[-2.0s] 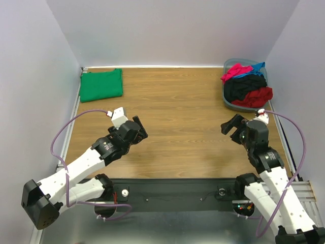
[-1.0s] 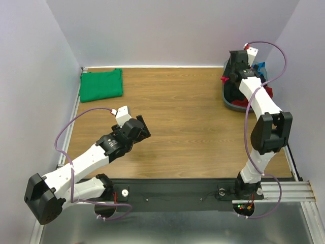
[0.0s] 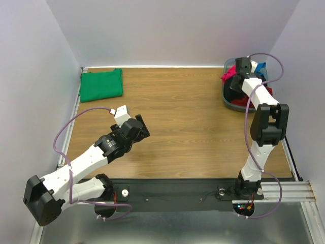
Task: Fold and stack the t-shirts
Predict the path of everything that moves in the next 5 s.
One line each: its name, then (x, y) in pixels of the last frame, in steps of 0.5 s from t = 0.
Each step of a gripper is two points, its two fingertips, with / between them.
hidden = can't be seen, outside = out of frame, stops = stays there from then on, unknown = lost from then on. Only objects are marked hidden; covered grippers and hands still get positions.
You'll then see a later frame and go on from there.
black t-shirt: (244, 87) (253, 60) (236, 48) (170, 95) (186, 125) (186, 125) (185, 124) (180, 127) (173, 132) (172, 125) (176, 106)
robot's left gripper: (130, 134)/(146, 128) (130, 133)/(147, 127) (133, 132)/(149, 126) (131, 137)/(147, 130) (128, 141)/(143, 133) (145, 142)/(160, 138) (162, 132)/(163, 132) (148, 143)/(148, 143) (143, 147)/(143, 147) (141, 149)/(141, 149) (134, 123)/(134, 123)
robot's right gripper: (238, 89)/(239, 89) (275, 37)/(276, 38) (245, 26)/(245, 26) (193, 75)/(193, 75) (213, 113)/(230, 116) (209, 129)/(224, 133) (205, 128)/(221, 131) (163, 108)/(178, 103) (134, 100)/(146, 92) (143, 96)/(143, 96) (185, 64)/(185, 64)

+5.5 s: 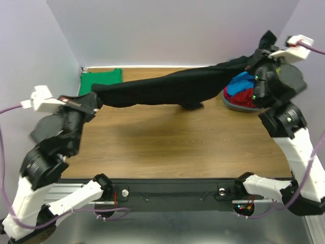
black t-shirt: (180, 86) (177, 110) (171, 127) (167, 127) (164, 127) (168, 118) (174, 110) stops
robot's left gripper: (97, 91)/(97, 91) (86, 85)/(86, 85) (110, 85)/(111, 84) (106, 102)/(121, 91) (114, 133)/(128, 124) (123, 136)/(136, 127) (135, 116)/(148, 109) (126, 121)/(141, 114) (114, 154)/(126, 143) (115, 150)/(125, 140) (124, 139)/(124, 139)
robot's right gripper: (261, 49)/(261, 49) (296, 43)/(296, 43) (213, 51)/(213, 51) (187, 80)/(204, 80) (186, 127)/(201, 128) (188, 125)/(204, 128) (199, 108)/(213, 112) (207, 103)/(223, 108) (214, 121)/(228, 129) (213, 123)/(227, 131) (216, 129)/(231, 137)

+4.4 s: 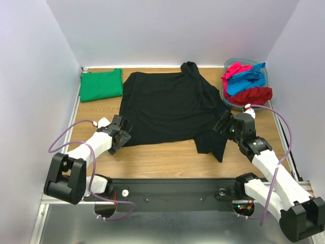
black t-shirt: (175, 109) (175, 109) (175, 109) (175, 109) (179, 113) (186, 120) (188, 132) (181, 136) (173, 141) (172, 135) (174, 128)
robot's left gripper: (115, 150)/(125, 141) (124, 139)/(124, 139) (125, 139)/(125, 139) (125, 139)/(125, 139) (121, 121)/(121, 121) (83, 77)/(83, 77) (68, 81)/(68, 81) (115, 92)/(115, 92) (119, 100)/(119, 100) (118, 92)/(118, 92) (115, 93)/(115, 93)
robot's right gripper: (213, 123)/(227, 131) (215, 128)/(230, 136) (211, 147)/(227, 154) (217, 150)/(225, 155) (222, 121)/(222, 121) (283, 63)/(283, 63) (317, 61)/(317, 61) (213, 83)/(213, 83) (203, 89)/(203, 89) (208, 77)/(208, 77) (214, 79)/(214, 79)

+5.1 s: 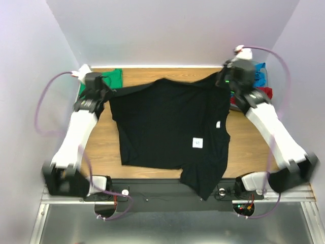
black t-shirt: (174, 127) (213, 111) (178, 179) (174, 161) (171, 143) (170, 136) (169, 141) (168, 143) (168, 143) (168, 143) (169, 137)
robot's left gripper: (110, 90)/(110, 90) (40, 103)/(40, 103) (39, 108)/(39, 108) (112, 90)/(112, 90) (122, 95)/(122, 95) (119, 96)/(119, 96) (115, 104)/(115, 104) (113, 105)/(113, 105) (105, 113)/(116, 103) (117, 103)/(129, 94) (114, 110)/(126, 101)
robot's right gripper: (219, 74)/(219, 74) (317, 98)/(317, 98) (304, 97)/(304, 96) (210, 80)/(210, 80) (199, 86)/(199, 86) (204, 93)/(204, 93) (207, 114)/(207, 114) (205, 130)/(205, 130) (202, 125)/(216, 130) (199, 109)/(214, 114) (196, 106)/(211, 109)

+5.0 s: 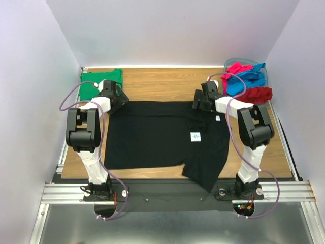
black t-shirt: (169, 137) (171, 132) (171, 132) (173, 131) (175, 129) (178, 126) stops
robot's left gripper: (114, 110)/(126, 101) (111, 113)/(123, 103) (101, 122)/(113, 110) (106, 141)/(117, 129) (106, 141)/(117, 128) (105, 143)/(117, 130) (110, 149)/(121, 136) (120, 156)/(132, 144) (122, 156)/(129, 148) (124, 152)/(124, 152) (123, 148)/(123, 148)
robot's right gripper: (196, 106)/(211, 109) (193, 100)/(208, 99) (198, 104)/(213, 105) (197, 109)/(212, 111) (184, 98)/(197, 99) (194, 92)/(208, 95) (194, 92)/(207, 95) (195, 82)/(209, 85) (201, 91)/(216, 95) (211, 120)/(226, 126) (207, 150)/(223, 156)

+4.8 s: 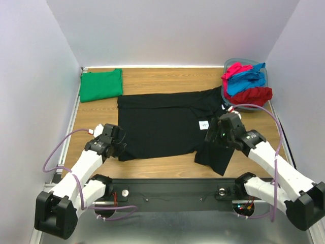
black t-shirt: (179, 126) (179, 126) (179, 126) (179, 126) (178, 126) (177, 127) (176, 127) (175, 126) (173, 122) (173, 116) (173, 113)
robot's left gripper: (123, 149)/(123, 149) (127, 151)/(135, 144) (130, 166)/(143, 153) (129, 164)/(137, 150) (127, 152)/(127, 152) (124, 151)/(124, 151) (122, 151)/(122, 151) (122, 152)/(122, 152) (123, 142)/(123, 142) (119, 131)/(119, 131) (121, 118)/(121, 118)
robot's right gripper: (205, 137)/(222, 142) (209, 157)/(225, 163) (208, 155)/(224, 162) (207, 152)/(222, 159) (206, 153)/(222, 160) (209, 160)/(225, 167) (209, 169)/(220, 172) (213, 163)/(213, 163) (211, 137)/(211, 137) (214, 114)/(214, 114) (212, 102)/(212, 102)

